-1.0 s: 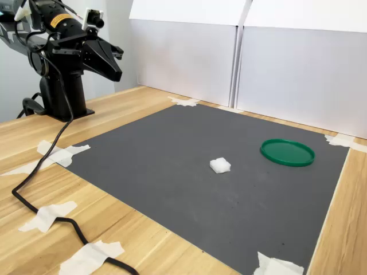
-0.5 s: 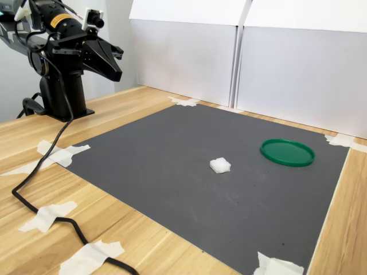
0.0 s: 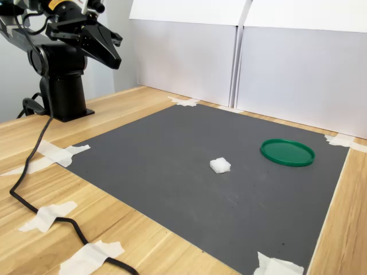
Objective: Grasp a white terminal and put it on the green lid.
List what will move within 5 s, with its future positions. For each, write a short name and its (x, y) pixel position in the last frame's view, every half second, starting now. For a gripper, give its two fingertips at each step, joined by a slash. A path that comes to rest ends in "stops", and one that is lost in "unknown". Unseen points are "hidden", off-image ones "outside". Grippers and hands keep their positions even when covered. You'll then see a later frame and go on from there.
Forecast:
gripper: (117, 66)/(117, 66) (119, 27)/(119, 27) (146, 57)/(146, 57) (181, 65)/(181, 65) (190, 68)/(192, 72) (205, 81)/(205, 92) (221, 103)/(226, 117) (223, 129)/(232, 149) (208, 149)/(214, 170) (214, 156)/(222, 178) (212, 159)/(215, 172)

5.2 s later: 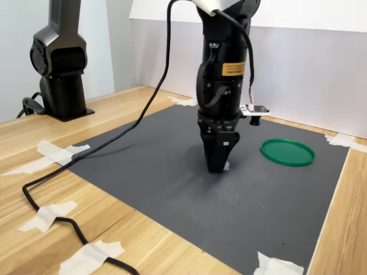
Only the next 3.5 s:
white terminal block: (219, 165) (229, 123) hidden (287, 124) (280, 138) (281, 141) (282, 145) (282, 148)
gripper: (212, 160)/(215, 171) (222, 120)/(226, 127) (267, 87)/(276, 91) (276, 122)/(284, 129) (270, 135)/(278, 144) (269, 134)/(285, 149) (266, 65)/(273, 65) outside

